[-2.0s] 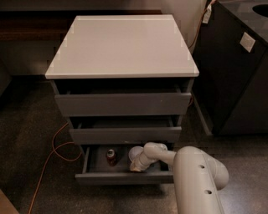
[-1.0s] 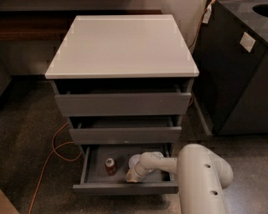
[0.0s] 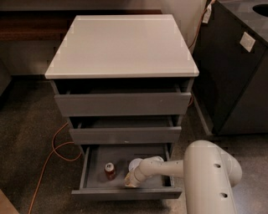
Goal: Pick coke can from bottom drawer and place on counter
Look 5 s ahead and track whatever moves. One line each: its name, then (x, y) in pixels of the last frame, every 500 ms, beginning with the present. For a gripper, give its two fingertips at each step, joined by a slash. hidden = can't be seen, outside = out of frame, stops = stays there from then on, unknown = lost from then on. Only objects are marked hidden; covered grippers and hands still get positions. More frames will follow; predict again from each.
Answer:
robot gripper: (126, 186)/(125, 184) (125, 185)/(124, 175) (125, 183)/(123, 165) (124, 184)/(124, 155) (121, 183)/(121, 150) (118, 182)/(117, 151) (115, 183)/(114, 152) (112, 183)/(112, 154) (110, 181)/(109, 159) (108, 179)/(107, 163) (108, 178)/(107, 164)

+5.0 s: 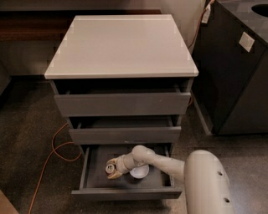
red coke can: (111, 172) (113, 171) (118, 170) (122, 169) (122, 169) (120, 165) (117, 160) (117, 155) (117, 150) (117, 147) (118, 140)
robot gripper: (108, 178)/(107, 164) (111, 178)/(109, 163) (115, 177)/(113, 162) (119, 177)/(117, 160) (119, 176)/(117, 160) (116, 173)/(115, 156) (113, 169)/(112, 152) (113, 164)/(111, 145) (112, 159)/(110, 139) (112, 157)/(110, 136) (112, 149)/(110, 128)

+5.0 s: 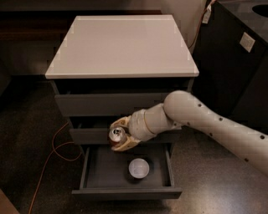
red coke can: (118, 140) (120, 129) (125, 119) (130, 105) (133, 95) (137, 86) (139, 77) (138, 77) (135, 71) (132, 63) (131, 61)
gray drawer: (128, 171) (128, 171) (128, 171) (128, 171) (128, 171) (128, 171) (128, 171) (128, 171) (128, 177) (127, 185) (127, 197)
white bowl: (139, 168) (139, 168) (139, 168) (139, 168) (139, 168) (139, 168) (139, 168) (139, 168) (139, 174) (140, 182) (141, 194)
robot gripper: (112, 149)/(110, 128) (115, 139)/(113, 118) (120, 128)/(118, 107) (125, 113)/(123, 91) (128, 102)/(126, 81) (132, 92)/(129, 71) (134, 83)/(131, 61) (133, 83)/(131, 61) (130, 77)/(129, 55) (127, 68)/(125, 46) (125, 66)/(124, 43)

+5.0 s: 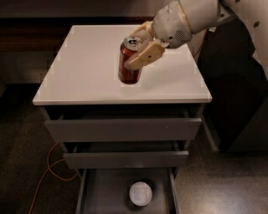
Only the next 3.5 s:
red coke can: (131, 61) (132, 59) (136, 56) (140, 54) (141, 58) (139, 61) (138, 63) (137, 65)
robot gripper: (125, 66)/(124, 43) (126, 63)/(126, 41) (130, 59)/(130, 38) (134, 56)/(134, 38) (135, 59)/(135, 43) (133, 61)/(134, 45) (131, 64)/(132, 48) (130, 65)/(131, 50)

